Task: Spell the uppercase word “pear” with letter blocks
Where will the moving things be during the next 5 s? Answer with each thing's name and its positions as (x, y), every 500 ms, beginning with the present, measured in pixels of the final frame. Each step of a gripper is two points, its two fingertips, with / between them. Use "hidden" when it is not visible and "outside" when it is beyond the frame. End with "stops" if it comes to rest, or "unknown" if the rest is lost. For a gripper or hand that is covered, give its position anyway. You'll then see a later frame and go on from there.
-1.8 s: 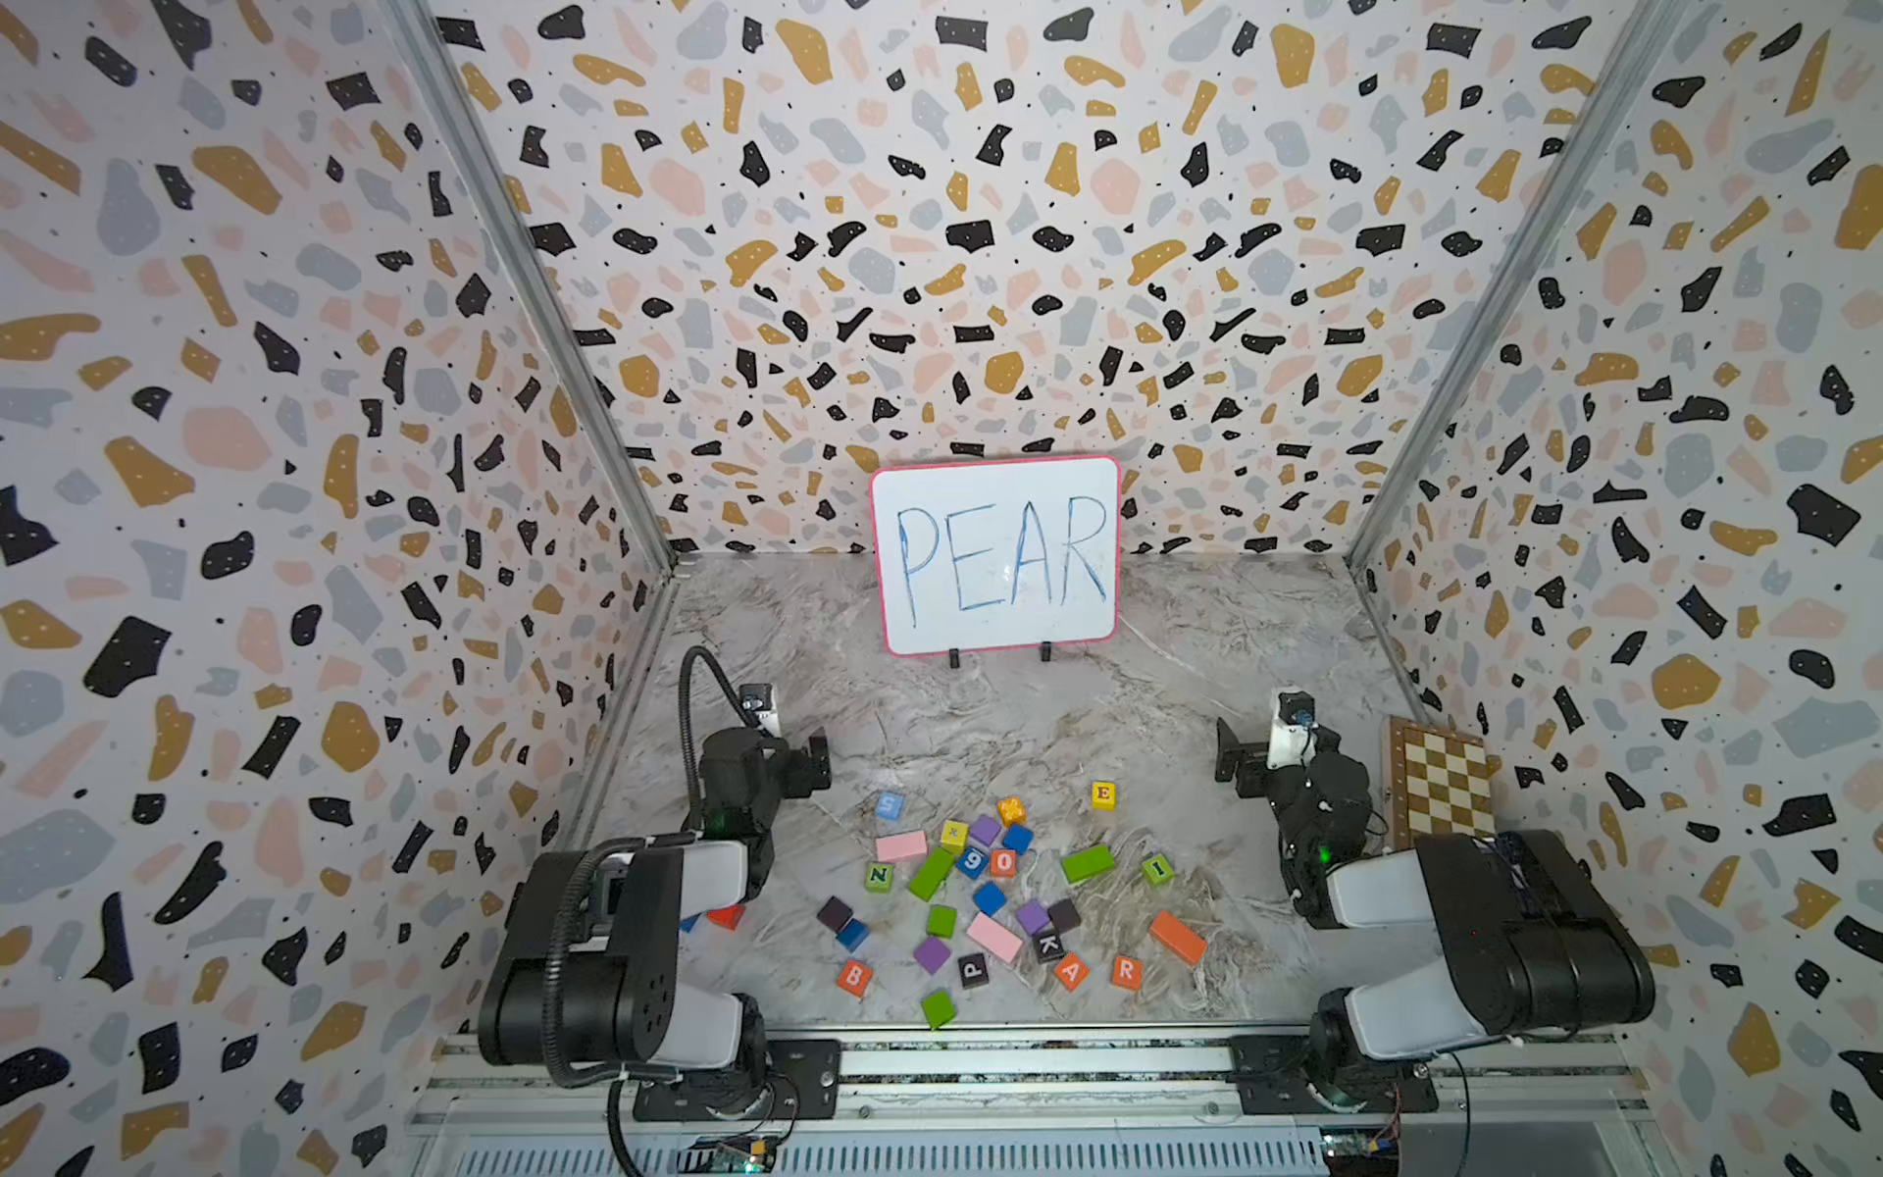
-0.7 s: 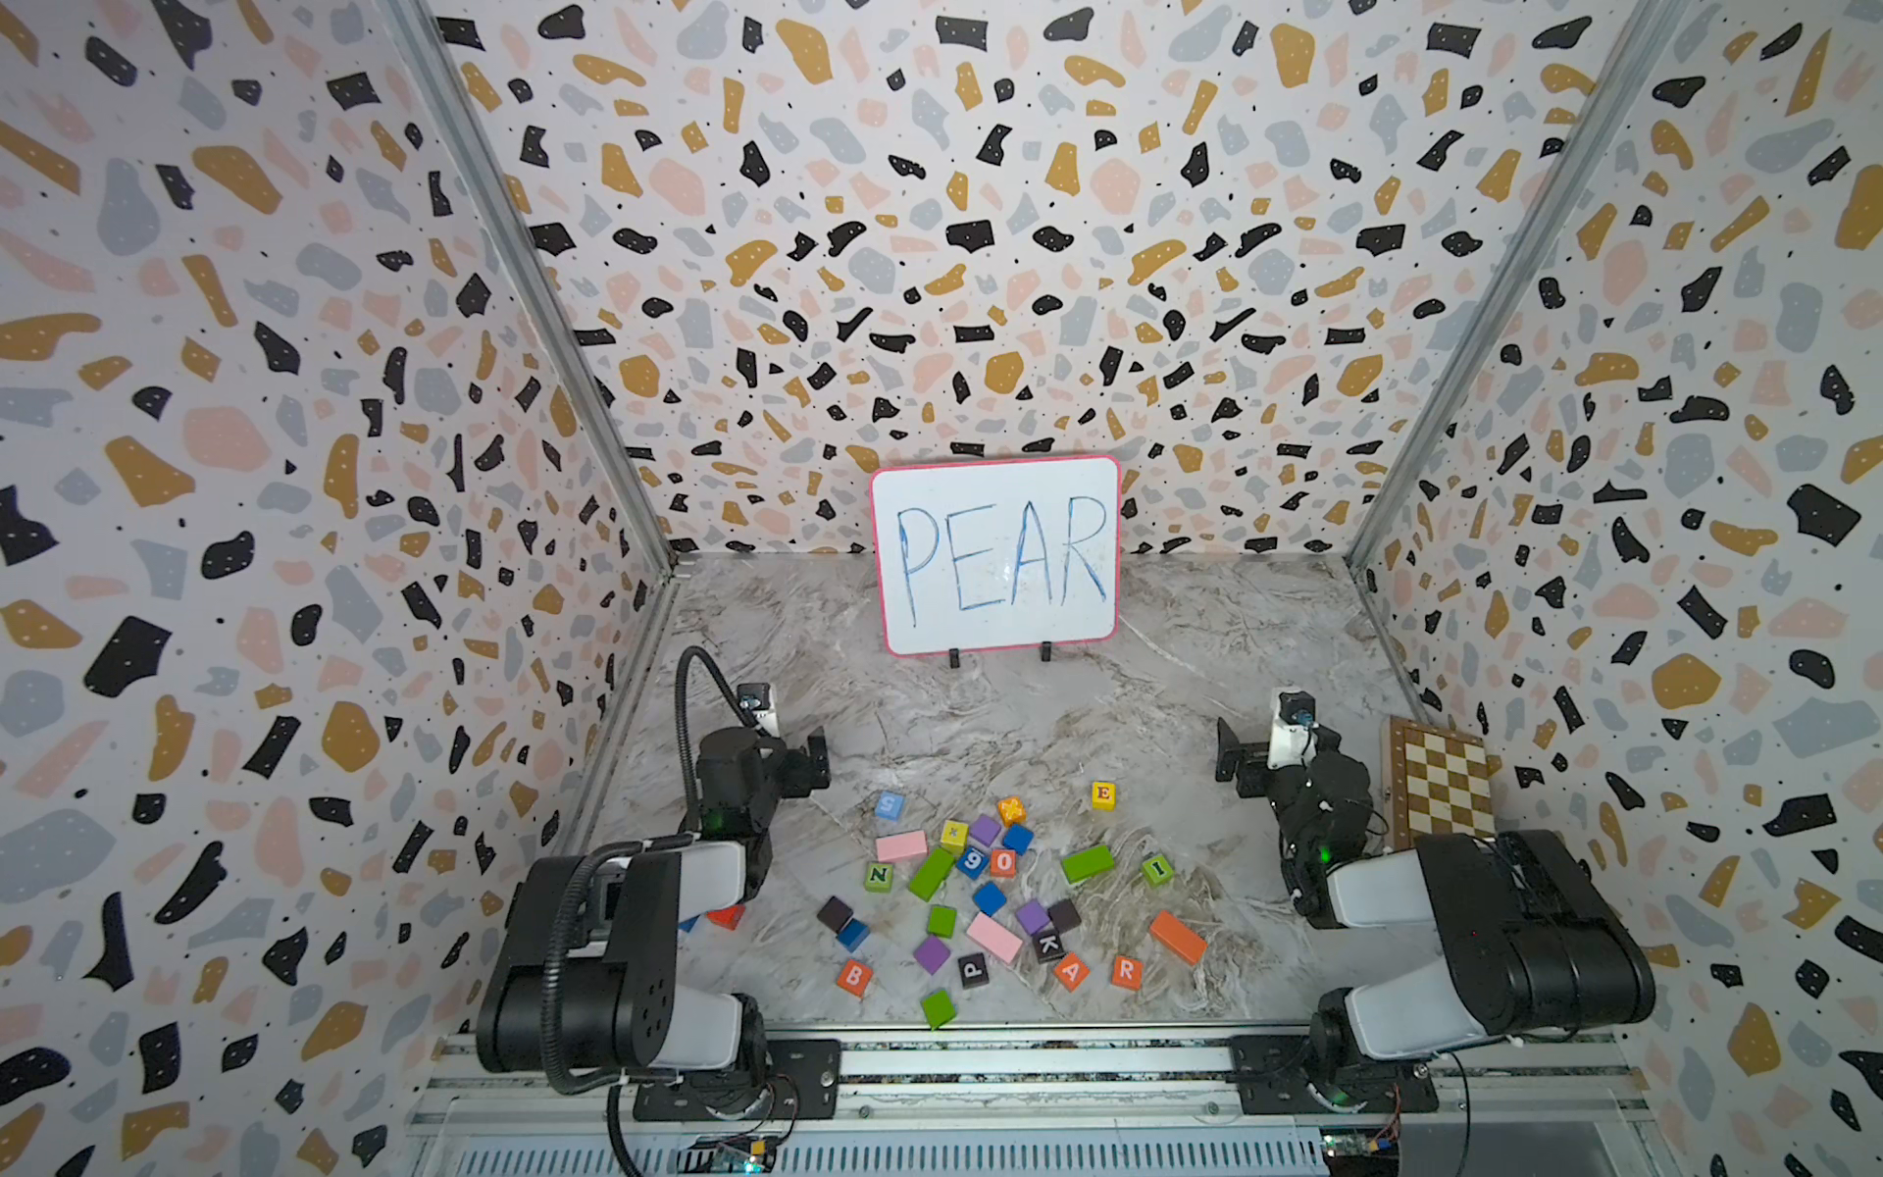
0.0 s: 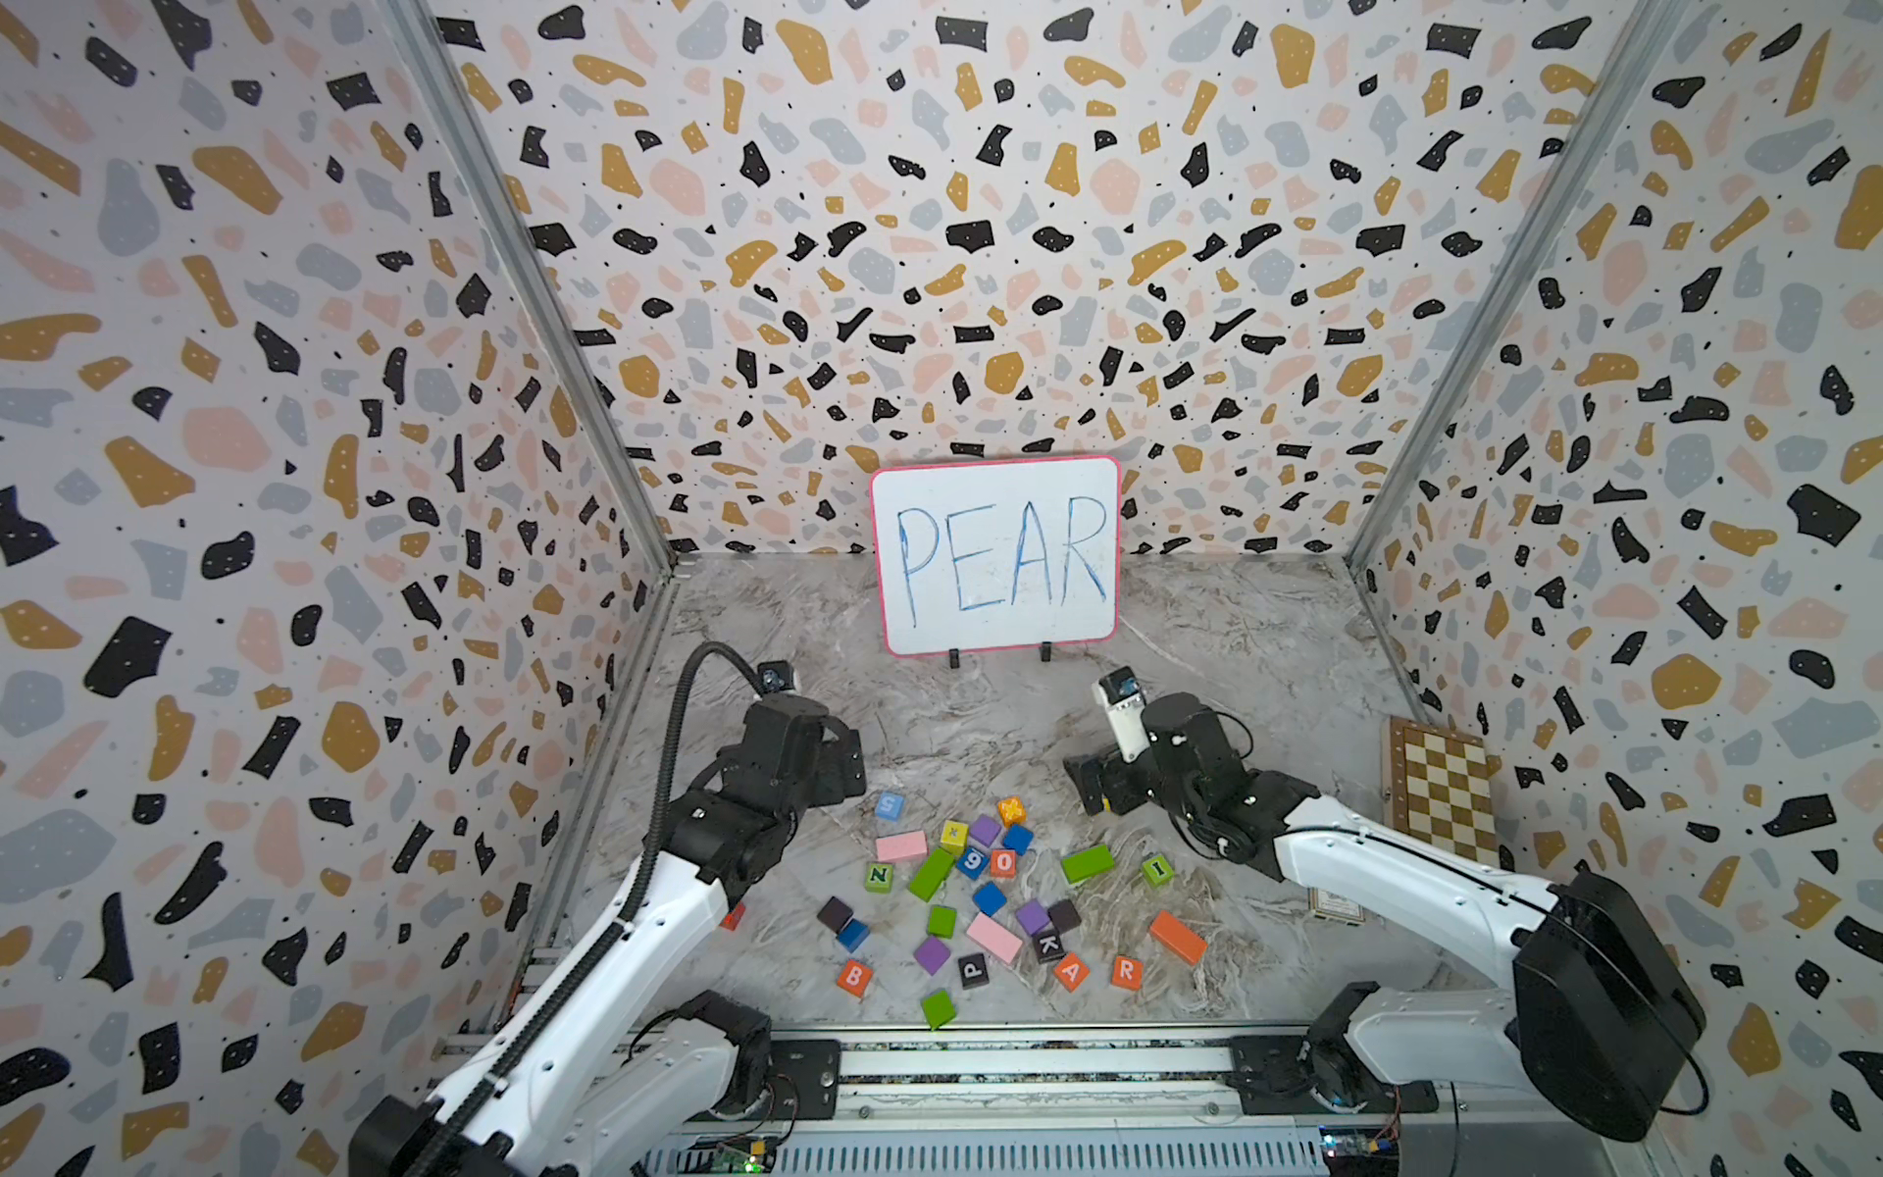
left gripper: (859, 742)/(847, 783) (897, 833)/(891, 874) (891, 842)/(886, 886) (891, 824)/(886, 862) (894, 822)/(888, 860) (896, 820)/(890, 858) (897, 814)/(893, 852) (895, 795)/(899, 834) (894, 768)/(903, 806) (894, 718)/(912, 753) (891, 715)/(912, 750)
right gripper: (1071, 771)/(1092, 809) (1036, 953)/(1065, 986) (994, 1018)/(1000, 986) (968, 986)/(974, 953) (967, 986)/(974, 953) (966, 986)/(974, 953) (965, 985)/(974, 954) (968, 981)/(976, 956) (980, 889)/(992, 868) (959, 780)/(959, 756) (956, 739)/(959, 715)

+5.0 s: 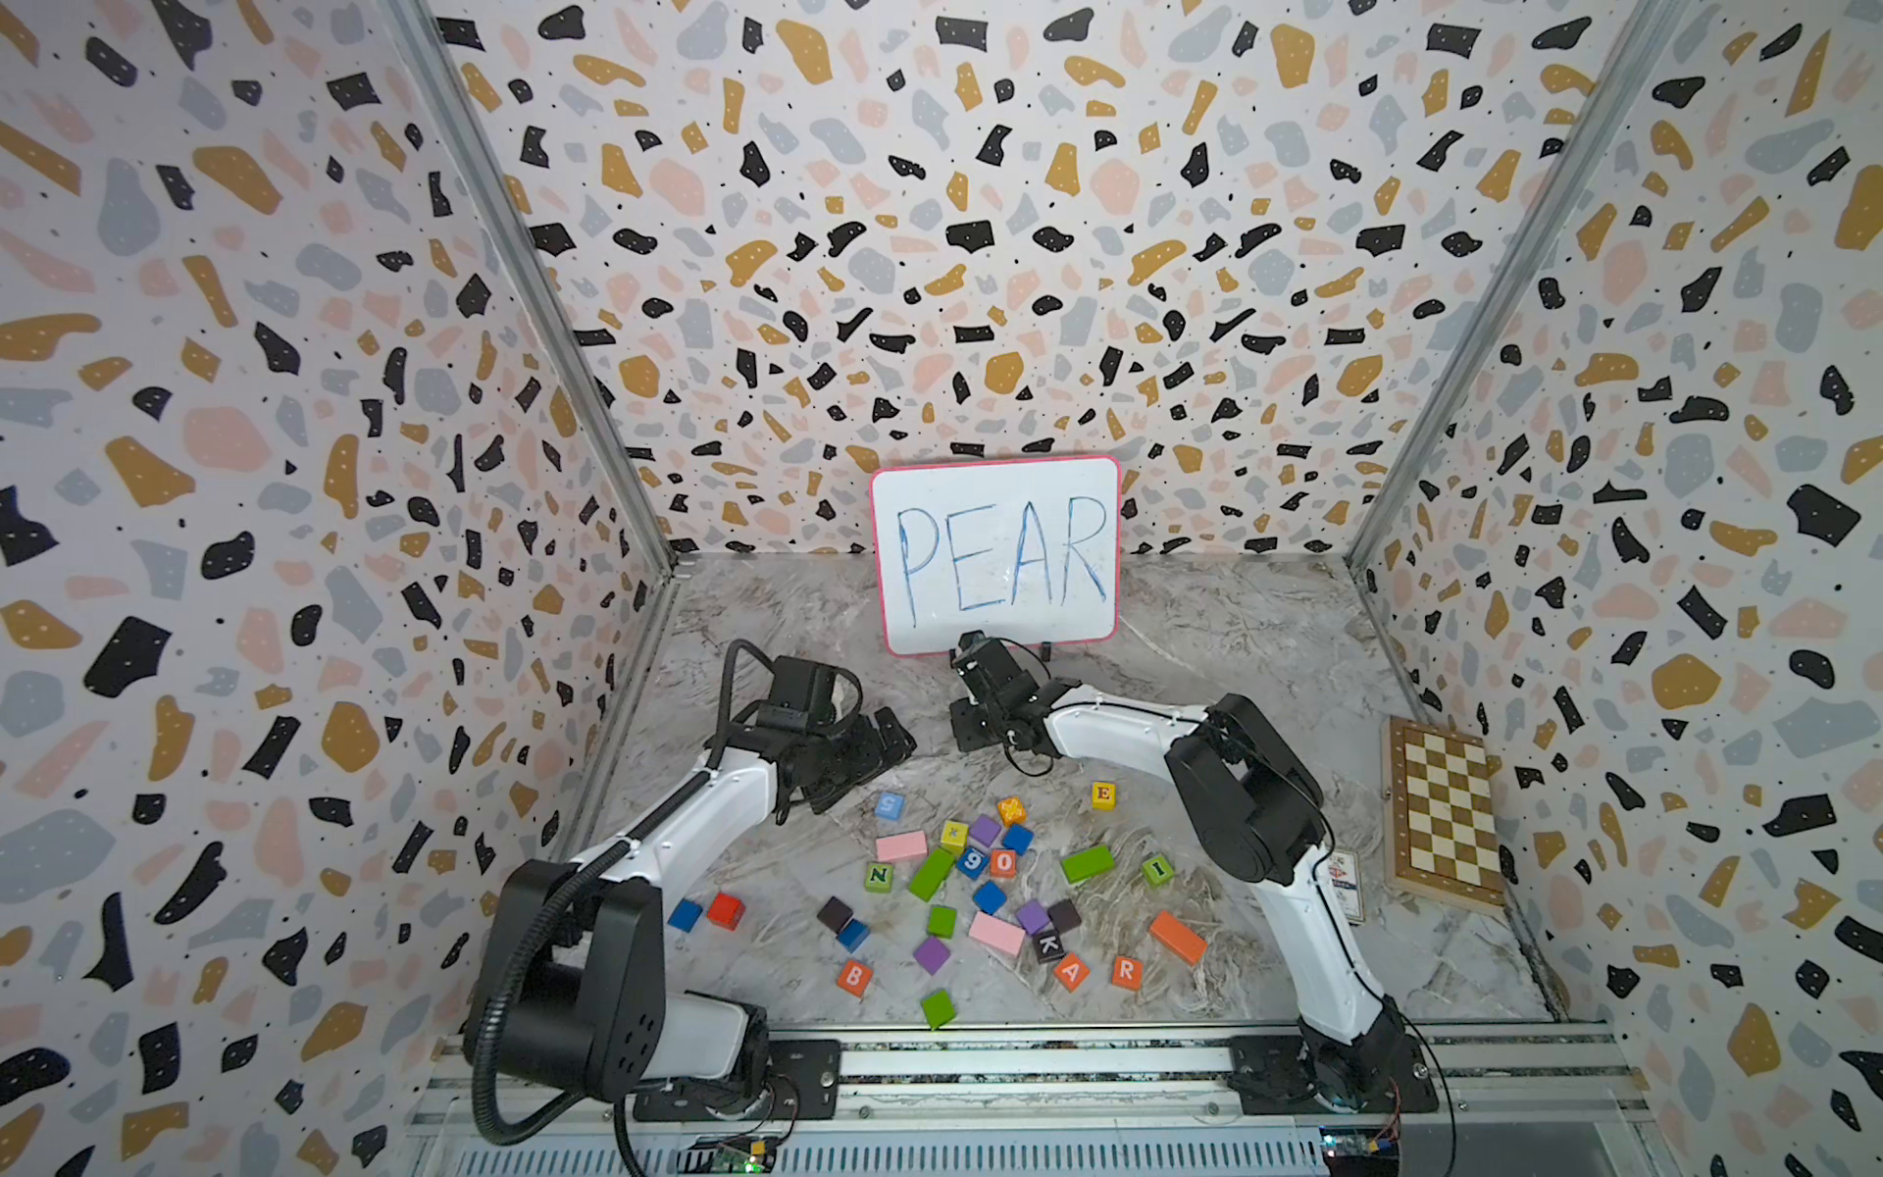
left gripper: (891, 715)/(912, 750) (888, 721)/(909, 756) (886, 727)/(906, 762) (886, 730)/(906, 765) (886, 735)/(906, 771) (923, 785)/(937, 828) (950, 821)/(959, 868) (950, 819)/(961, 866) stops
right gripper: (956, 739)/(959, 715) (952, 737)/(956, 714) (947, 736)/(953, 712) (947, 739)/(953, 709) (950, 744)/(956, 712) (1038, 784)/(1040, 746) (1099, 812)/(1099, 771) (1095, 810)/(1097, 769) (1093, 807)/(1096, 766) (1090, 818)/(1095, 780) (1084, 819)/(1090, 784)

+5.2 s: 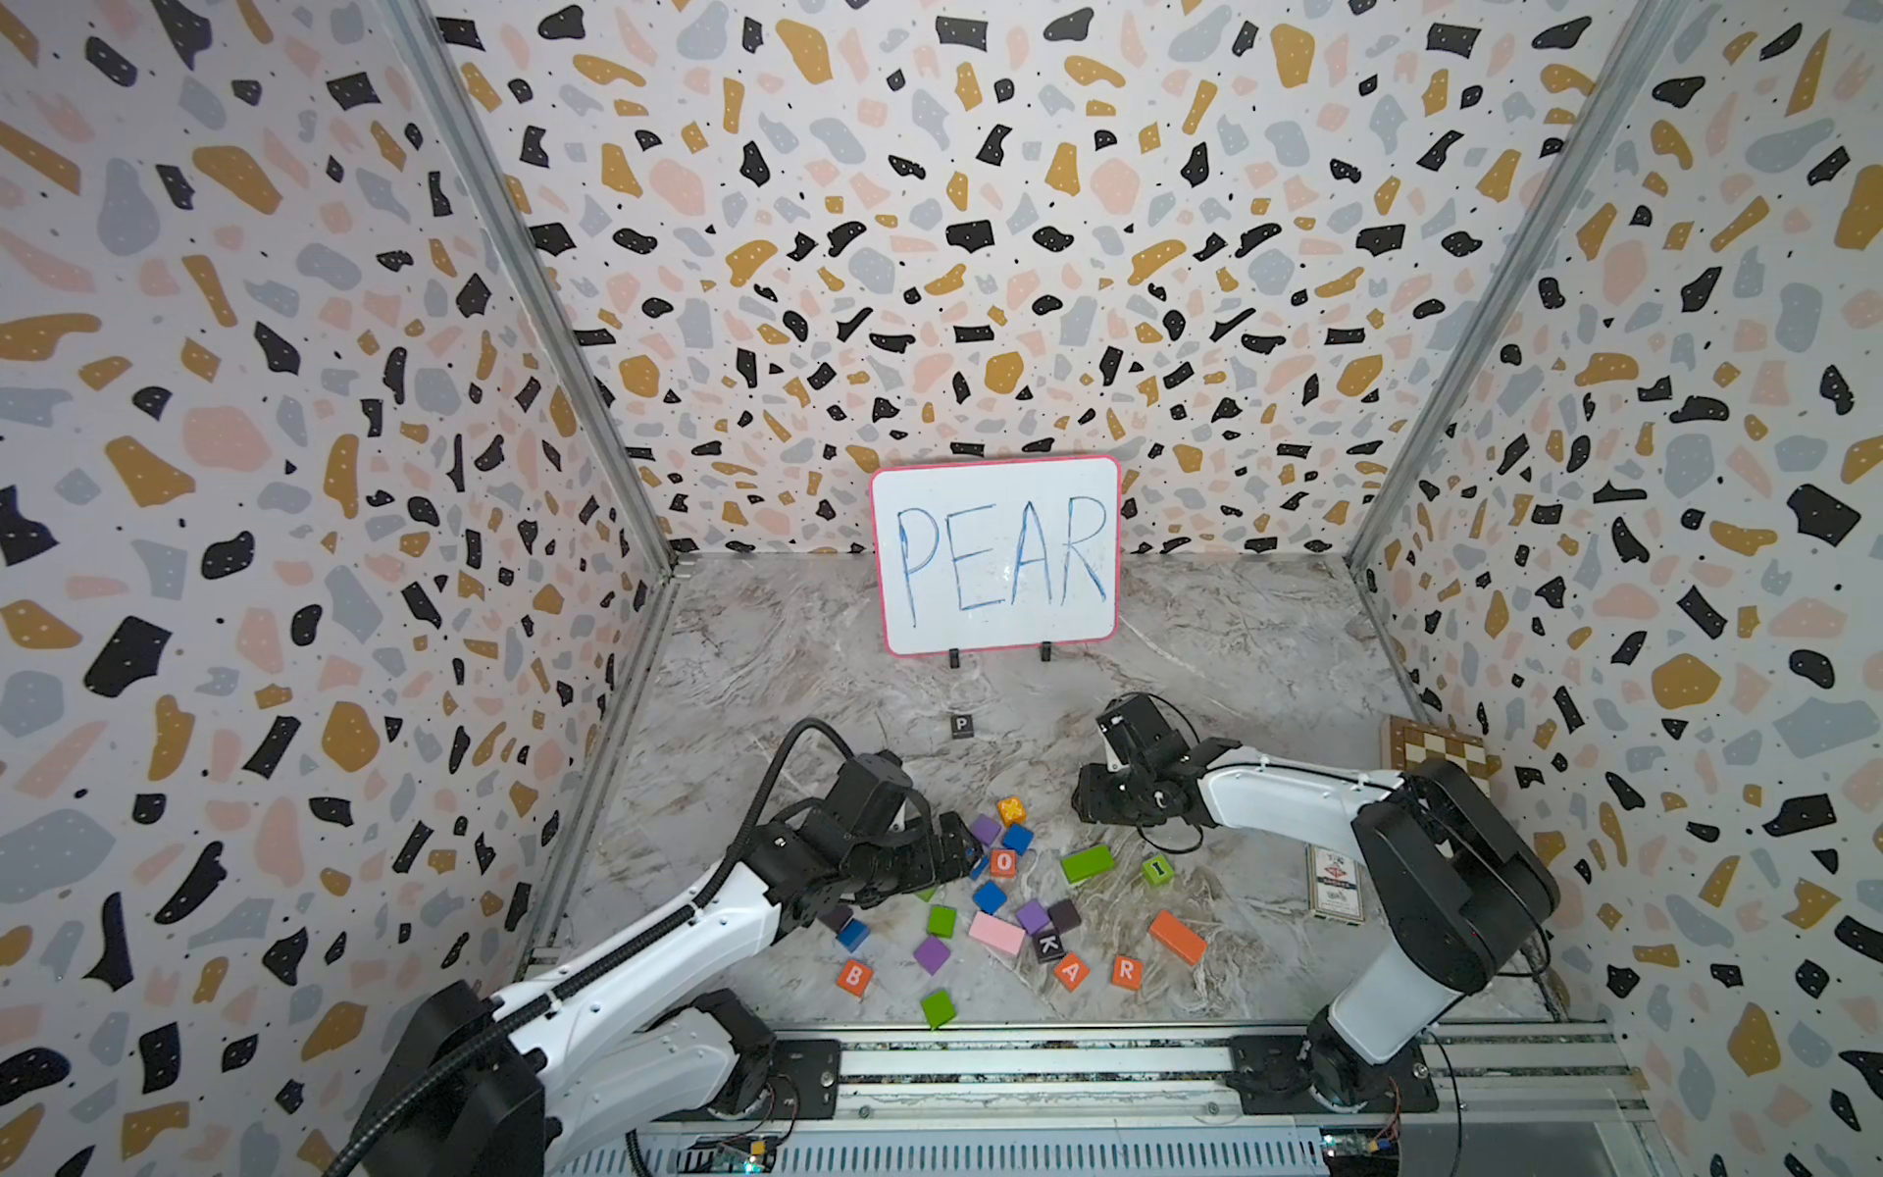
left gripper: (959, 815)/(974, 859) (959, 815)/(974, 859) (959, 812)/(974, 856) (954, 803)/(972, 844) (921, 758)/(944, 793) (916, 736)/(942, 771) stops
right gripper: (1080, 812)/(1086, 777) (1074, 789)/(1077, 759) (1077, 788)/(1080, 759) (1070, 783)/(1073, 754) (1022, 749)/(1025, 720) (990, 735)/(993, 708) (981, 733)/(984, 706) stops

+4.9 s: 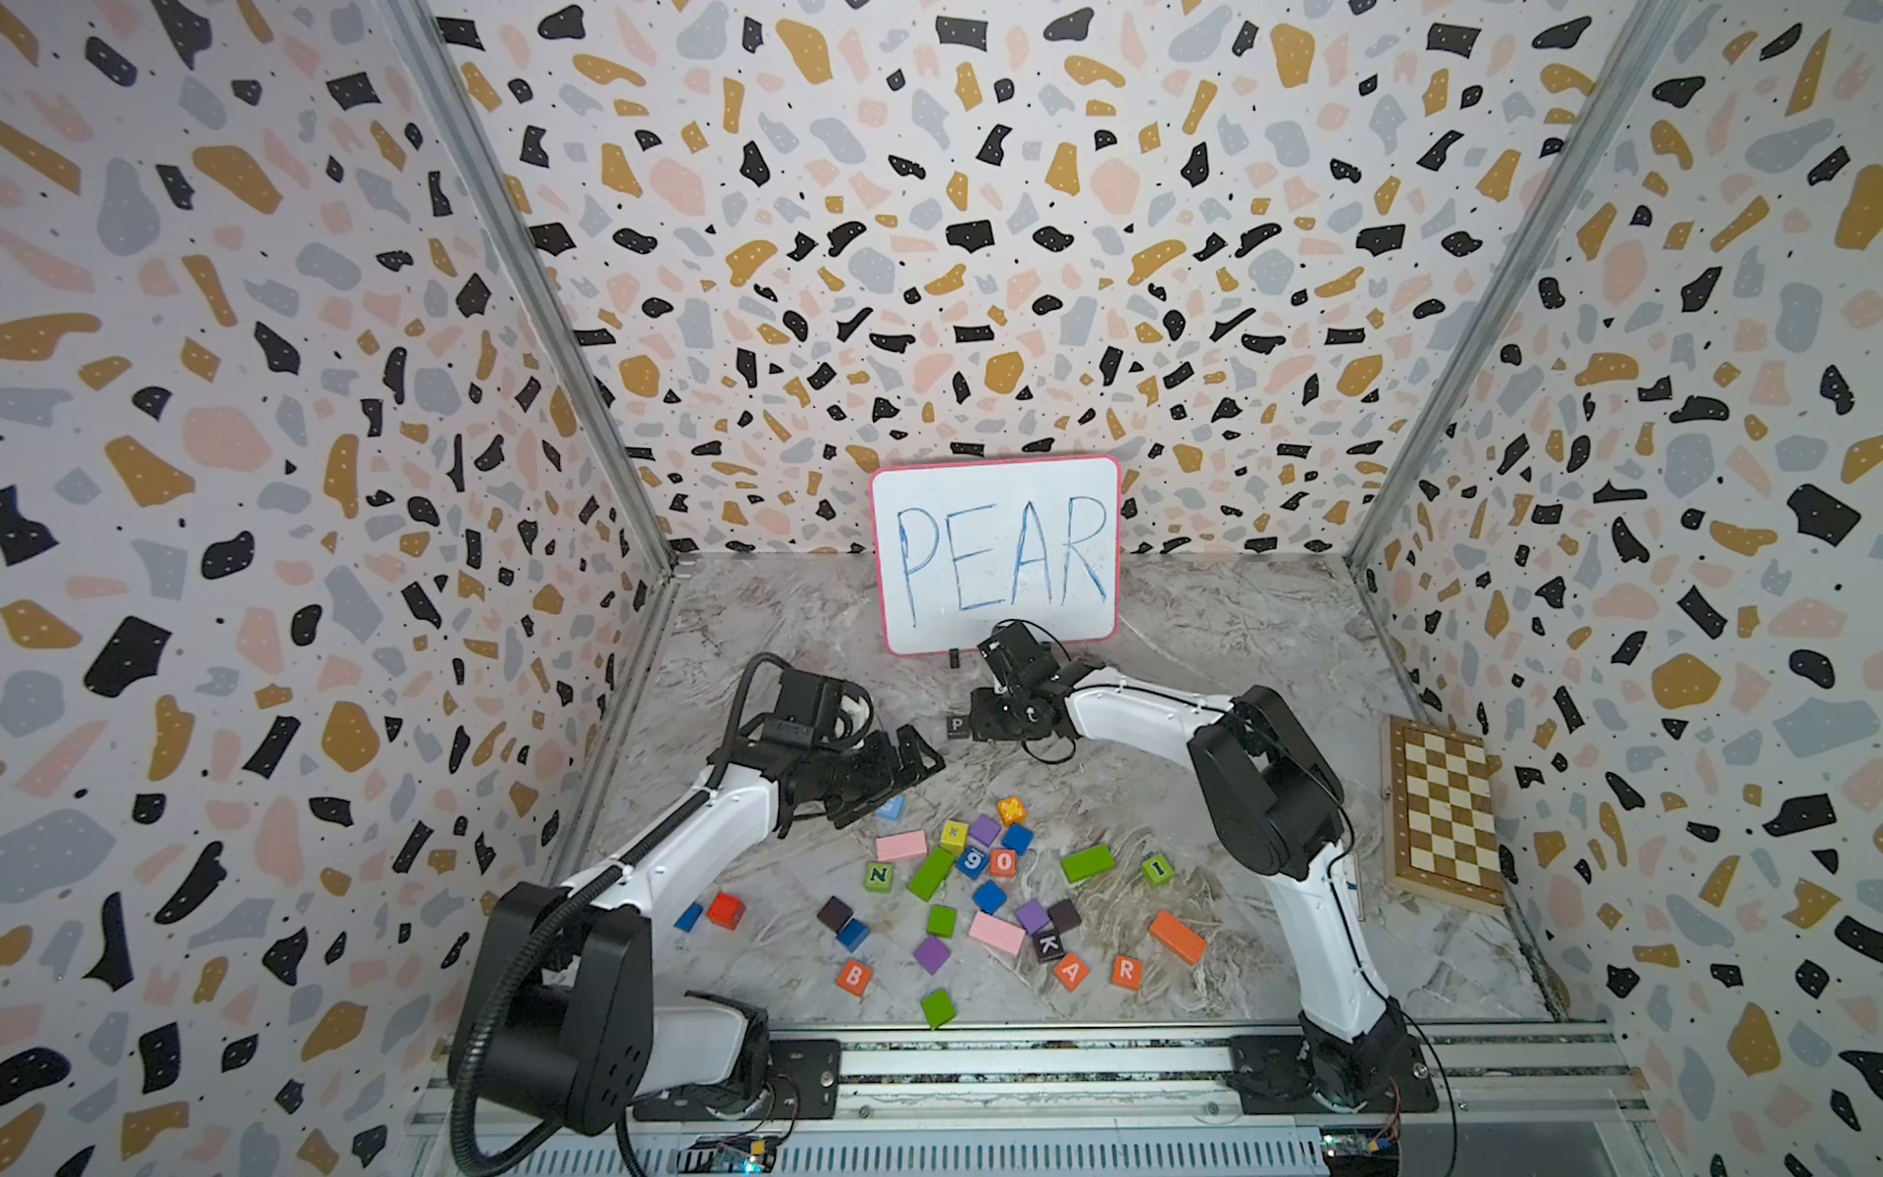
left gripper: (915, 727)/(941, 765) (913, 729)/(941, 767) (910, 730)/(941, 768) (909, 732)/(941, 770) (920, 760)/(950, 796) (947, 813)/(965, 855) (951, 847)/(961, 896) (950, 853)/(959, 903) (950, 857)/(959, 907) (950, 859)/(959, 909) (961, 850)/(970, 898)
right gripper: (974, 736)/(977, 706) (976, 740)/(979, 709) (977, 744)/(980, 709) (981, 746)/(984, 711) (999, 784)/(997, 748) (1050, 870)/(1038, 837) (1069, 971)/(1043, 939) (1081, 1000)/(1050, 968) (1086, 1005)/(1053, 971) (1086, 1003)/(1056, 974) (1094, 990)/(1067, 961)

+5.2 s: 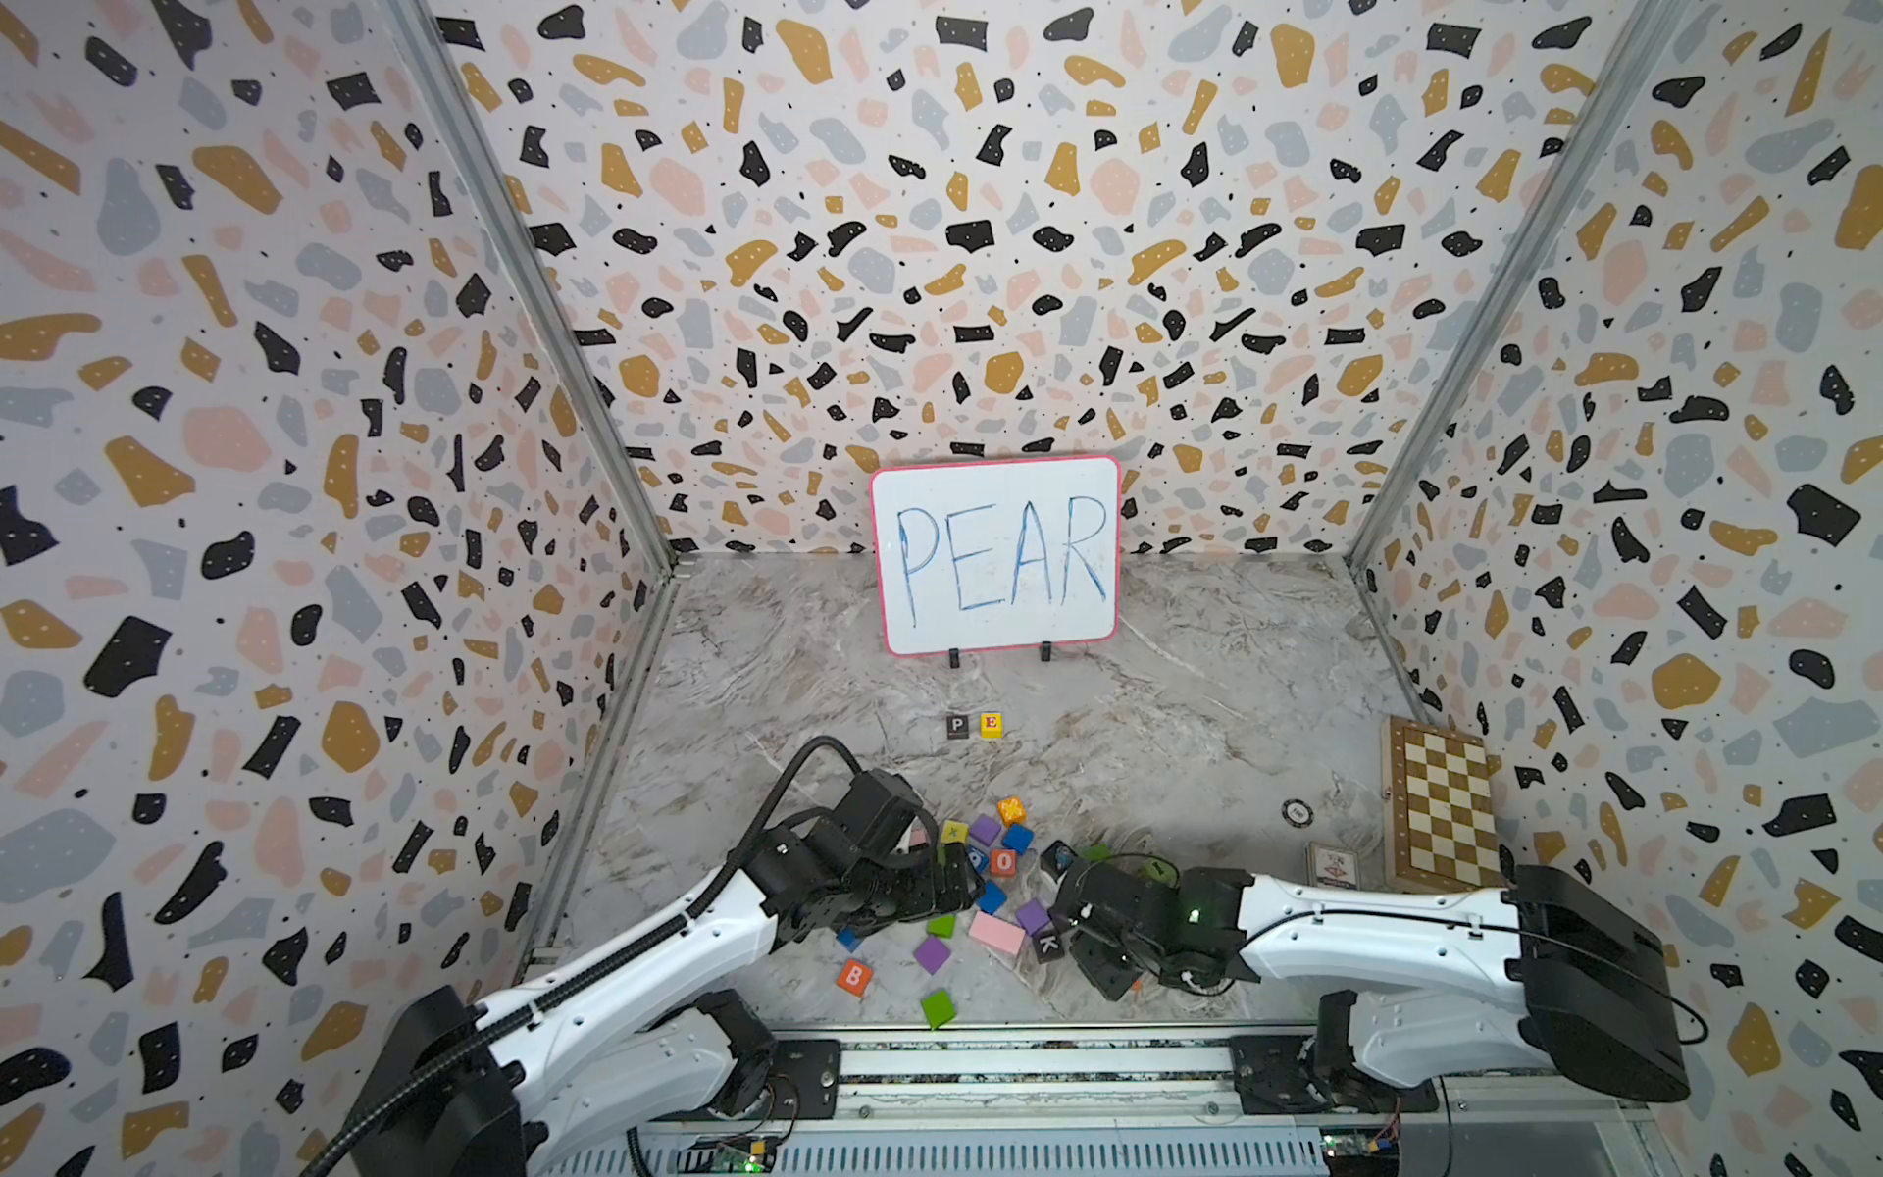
left gripper: (965, 847)/(974, 895) (960, 803)/(977, 847) (955, 773)/(978, 815) (950, 771)/(974, 815) (940, 759)/(967, 803) (934, 752)/(960, 793) (933, 740)/(962, 784) stops
right gripper: (1097, 986)/(1071, 956) (1076, 862)/(1057, 836) (1061, 775)/(1046, 752) (1056, 762)/(1041, 739) (1051, 747)/(1037, 726) (1046, 737)/(1038, 714) (1045, 735)/(1039, 711) (1047, 729)/(1038, 703) (1042, 728)/(1034, 701) (1027, 739)/(1021, 709) (1024, 739)/(1021, 709)

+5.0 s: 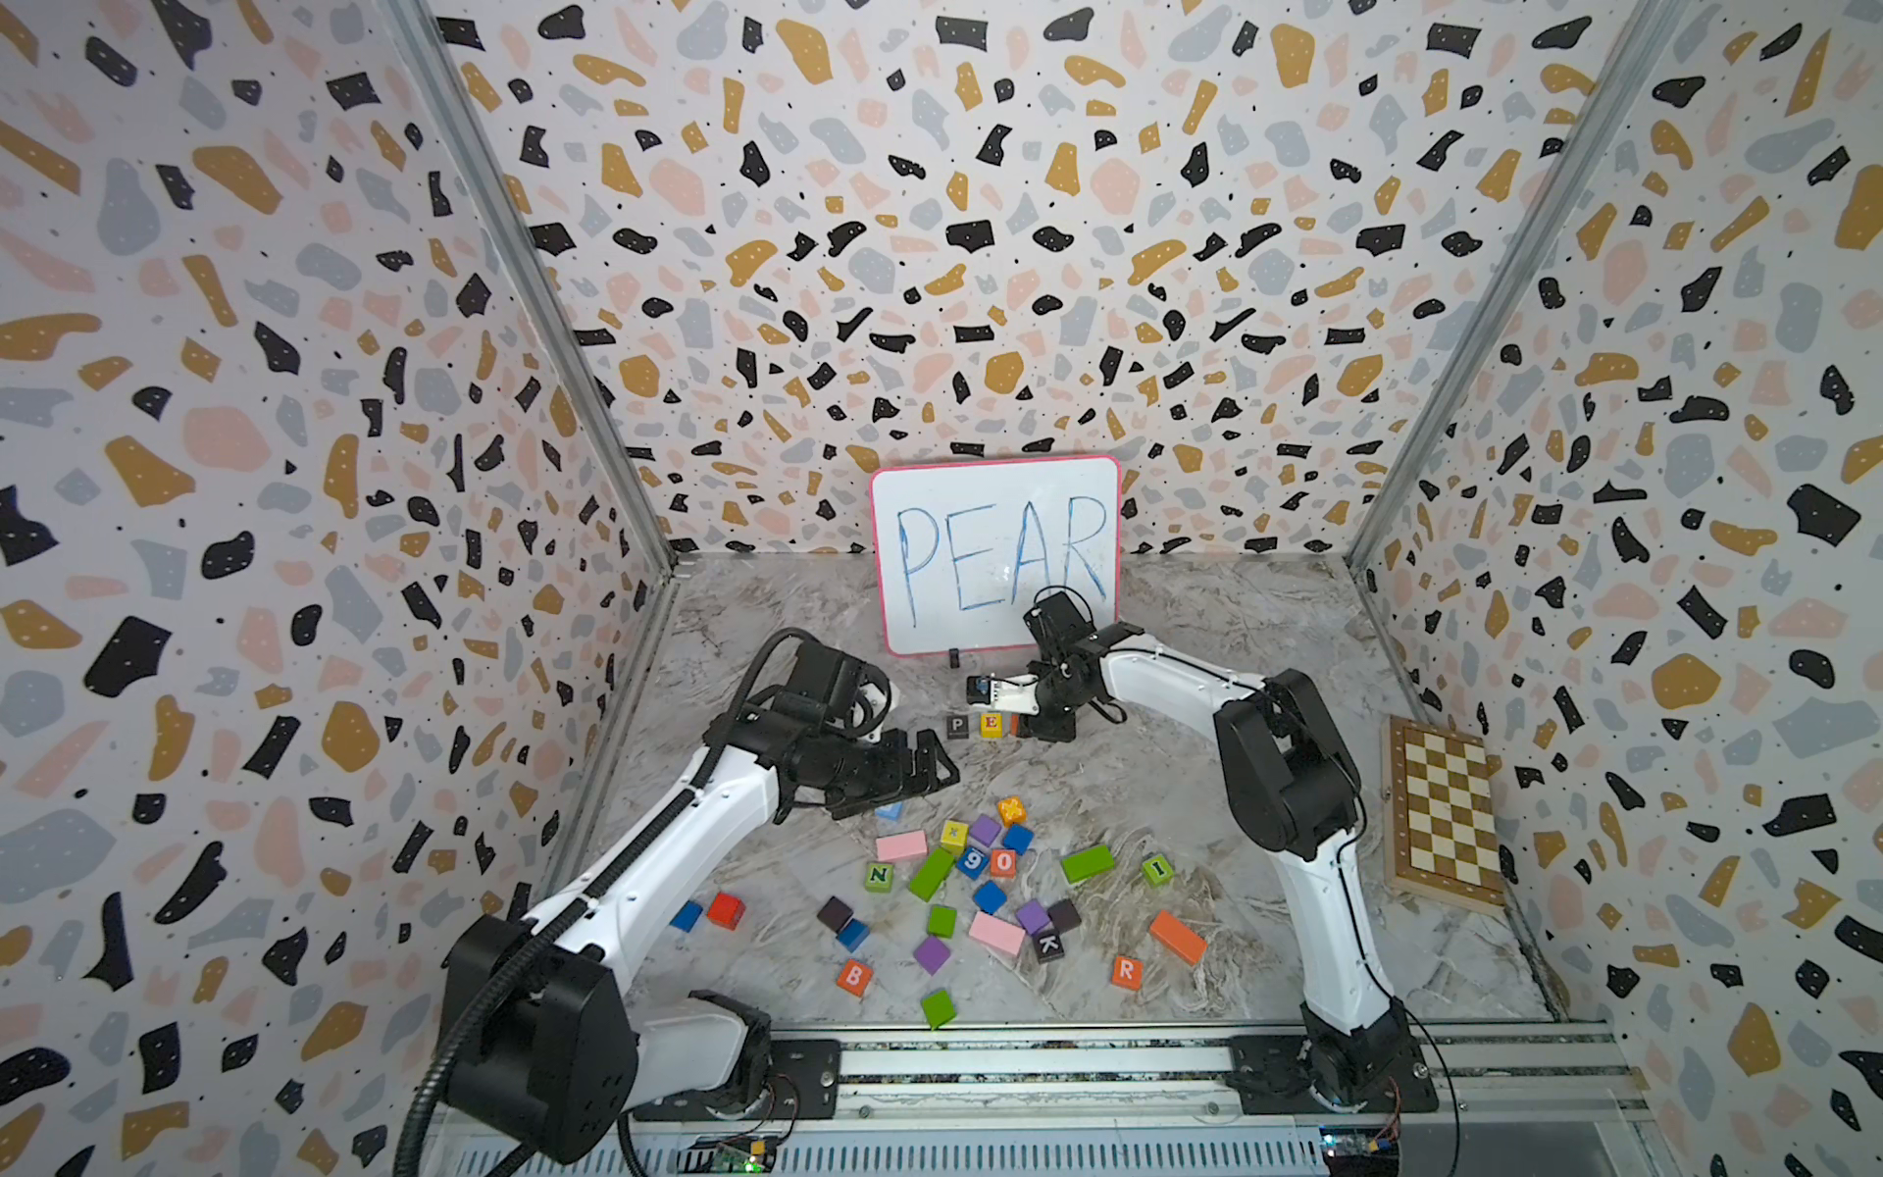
left gripper: (930, 733)/(956, 777) (930, 733)/(956, 777) (930, 733)/(956, 777) (930, 730)/(959, 774) (919, 746)/(948, 788) (914, 817)/(941, 862) (936, 846)/(956, 893) (951, 843)/(965, 891) (952, 852)/(965, 901) (956, 864)/(967, 914) (971, 895)/(977, 947)
right gripper: (1024, 739)/(1021, 709) (1024, 739)/(1021, 709) (1024, 739)/(1021, 709) (1024, 739)/(1021, 706) (1018, 711)/(1016, 679) (1067, 836)/(1046, 806) (1106, 935)/(1082, 902) (1128, 955)/(1104, 923) (1132, 964)/(1109, 932) (1136, 976)/(1112, 943) (1139, 1009)/(1115, 974)

